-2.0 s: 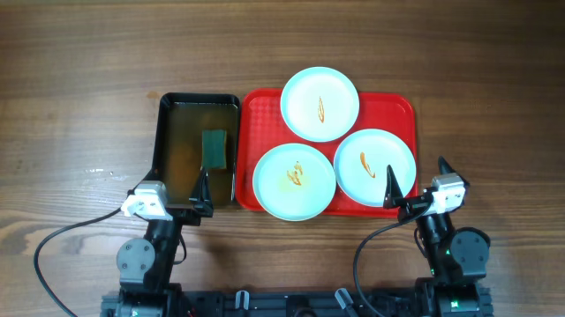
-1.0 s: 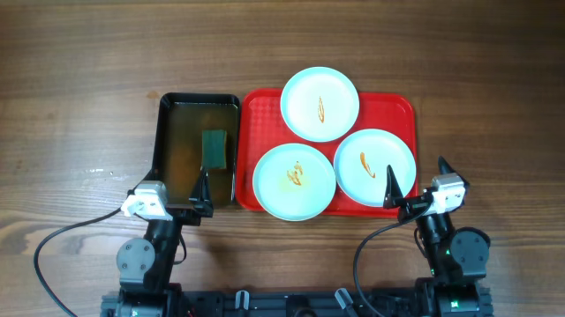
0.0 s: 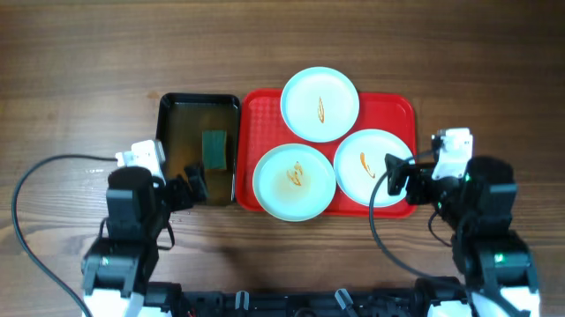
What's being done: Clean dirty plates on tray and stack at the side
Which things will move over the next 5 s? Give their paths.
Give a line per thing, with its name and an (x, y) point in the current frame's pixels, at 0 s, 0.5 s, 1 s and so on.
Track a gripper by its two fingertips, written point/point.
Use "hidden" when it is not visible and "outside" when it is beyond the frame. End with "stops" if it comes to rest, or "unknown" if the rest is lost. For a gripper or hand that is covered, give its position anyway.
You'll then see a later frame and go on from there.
green and yellow sponge: (214, 150) (214, 150) (214, 150) (214, 150) (214, 151) (214, 152) (214, 154) (235, 154) (257, 153) (276, 156) (282, 171)
light blue plate with sauce squiggle: (294, 181) (294, 181) (294, 181) (294, 181) (293, 182) (290, 182) (288, 182) (288, 182) (288, 182) (287, 183) (283, 186)
robot's left gripper: (156, 173)/(200, 165) (172, 155)/(214, 146) (189, 148)/(219, 140) (200, 147)/(226, 142) (213, 149)/(217, 149) (210, 141)/(210, 141) (214, 153)/(214, 153) (199, 86)/(200, 86) (193, 80)/(194, 80) (294, 159)/(294, 159) (278, 168)/(278, 168)
robot's right gripper: (388, 157)/(433, 154) (348, 158)/(382, 155) (323, 190)/(339, 193) (322, 190)/(337, 193) (322, 190)/(337, 193) (326, 188)/(327, 188) stops

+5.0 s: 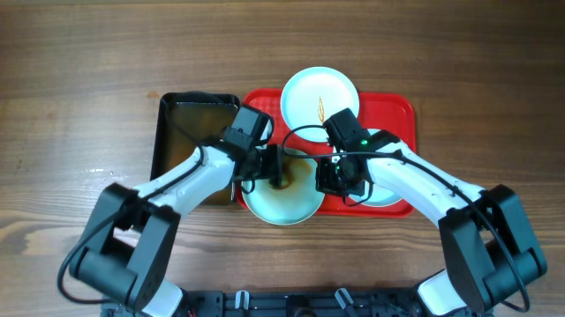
green and yellow sponge: (282, 171) (243, 149) (216, 165) (217, 163) (213, 161) (209, 161) (211, 155) (213, 151) stops
light blue plate with sauce squiggle: (283, 186) (285, 185) (285, 186) (286, 186) (287, 187) (287, 187) (287, 188) (288, 188) (289, 185) (297, 153) (293, 121)
robot's left gripper: (278, 168)/(278, 168) (215, 136)/(215, 136) (203, 155)/(227, 152) (216, 148)/(217, 148) (217, 165)/(219, 165) (195, 170)/(212, 169) (193, 163)/(219, 157) (198, 149)/(221, 150) (192, 162)/(233, 156) stops
robot's right gripper: (324, 189)/(325, 189) (325, 190)/(326, 190) (325, 190)/(326, 191) (326, 191)/(326, 191) (326, 192)/(327, 192) (326, 192)/(327, 192) (326, 192)/(327, 192) (326, 192)/(327, 192) (326, 186)/(326, 186) (359, 139)/(359, 139) (326, 102)/(326, 102)

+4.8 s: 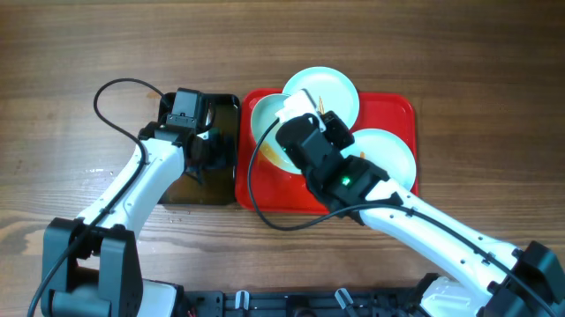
green and yellow sponge: (216, 149) (216, 149) (216, 149) (216, 149) (216, 149) (216, 149) (216, 149) (216, 149) (216, 149) (217, 144) (219, 137)
light blue plate with sauce squiggle: (285, 134) (305, 102) (377, 110) (449, 129) (460, 145) stops
light blue plate with sauce streak: (374, 167) (374, 167) (374, 167) (374, 167) (374, 167) (374, 167) (355, 170) (318, 176) (304, 182) stops
robot's left gripper: (193, 161)/(233, 156) (193, 162)/(233, 156) (193, 161)/(233, 156) (193, 162)/(233, 156) (193, 162)/(233, 156) (193, 161)/(233, 156) (193, 161)/(233, 156) (193, 161)/(233, 156) (195, 152)/(234, 146) (214, 152)/(214, 152) (217, 140)/(217, 140)
robot's right gripper: (319, 114)/(319, 114) (335, 95)/(335, 95) (364, 107)/(364, 107) (493, 149)/(493, 150) (459, 156)/(469, 168) (397, 193)/(406, 201) (388, 193)/(388, 193) (355, 178)/(355, 178) (342, 190)/(342, 190) stops

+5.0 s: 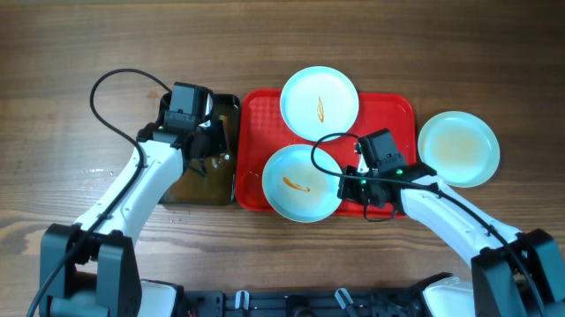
green and yellow sponge: (219, 137) (262, 160) (305, 183) (268, 139) (225, 149) (217, 154) stops
light blue plate with sauce streak: (303, 183) (301, 182) (300, 181) (300, 184) (299, 186) (299, 186) (300, 186) (305, 179) (320, 144) (335, 110) (344, 100)
robot's left gripper: (217, 140)/(217, 140) (308, 157)/(308, 157) (303, 189)/(303, 189) (267, 151)/(267, 151) (211, 151)/(211, 151) (203, 153)/(225, 150) (207, 159)/(227, 158) (211, 166)/(229, 165) (207, 140)/(234, 137) stops
robot's right gripper: (342, 190)/(342, 190) (342, 190)/(342, 190) (339, 189)/(340, 189) (340, 191)/(340, 191) (336, 185)/(343, 187) (337, 185)/(342, 187) (336, 185)/(343, 187) (341, 188)/(341, 188) (375, 144)/(375, 144) (369, 106)/(369, 106) (373, 95)/(373, 95)

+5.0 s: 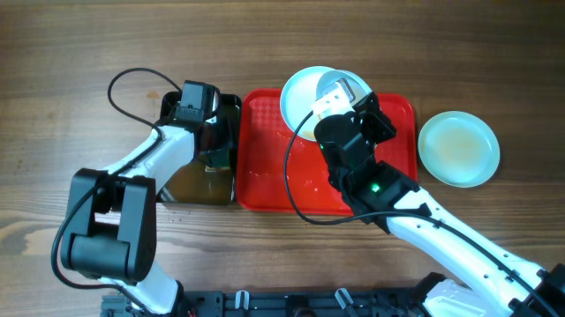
green and yellow sponge: (217, 152) (218, 158) (218, 158) (219, 158) (219, 158) (219, 158) (218, 154) (213, 123) (204, 67) (201, 50) (207, 80)
light blue plate with sauce streak: (344, 100) (349, 129) (406, 142) (462, 149) stops
light blue plate with sauce streak: (320, 104) (320, 104) (320, 104) (320, 104) (324, 108) (321, 129) (306, 149) (296, 158) stops
robot's left gripper: (210, 138)/(235, 135) (211, 161)/(231, 158) (217, 162)/(233, 160) (215, 161)/(233, 158) (215, 161)/(233, 158) (215, 161)/(233, 158) (223, 159)/(224, 159) (214, 131)/(215, 131) (201, 66)/(201, 66) (196, 52)/(197, 52) (200, 65)/(200, 65)
robot's right gripper: (373, 95)/(373, 95) (381, 121)/(381, 121) (456, 140)/(456, 140) (483, 134)/(493, 147) (353, 114)/(373, 117) (354, 140)/(355, 140) (333, 160)/(333, 160) stops

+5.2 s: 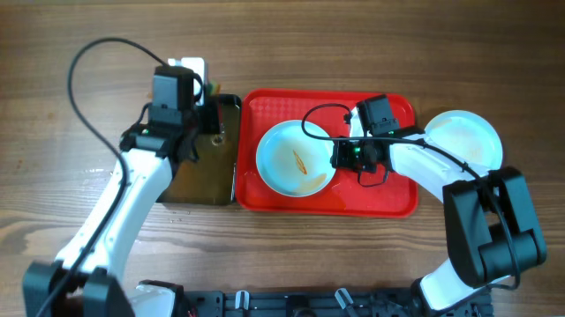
green and yellow sponge: (211, 100) (250, 125) (288, 150) (305, 158) (256, 148) (222, 150) (220, 149) (219, 141) (214, 148) stops
robot's left gripper: (207, 101)/(208, 101) (239, 146)/(239, 145) (312, 155)/(312, 155) (306, 160)/(306, 160) (246, 126)/(246, 126) (216, 156)/(233, 154) (224, 141)/(224, 141) (211, 150)/(232, 149) (208, 165)/(217, 165) (202, 150)/(226, 151) (201, 148)/(223, 148)

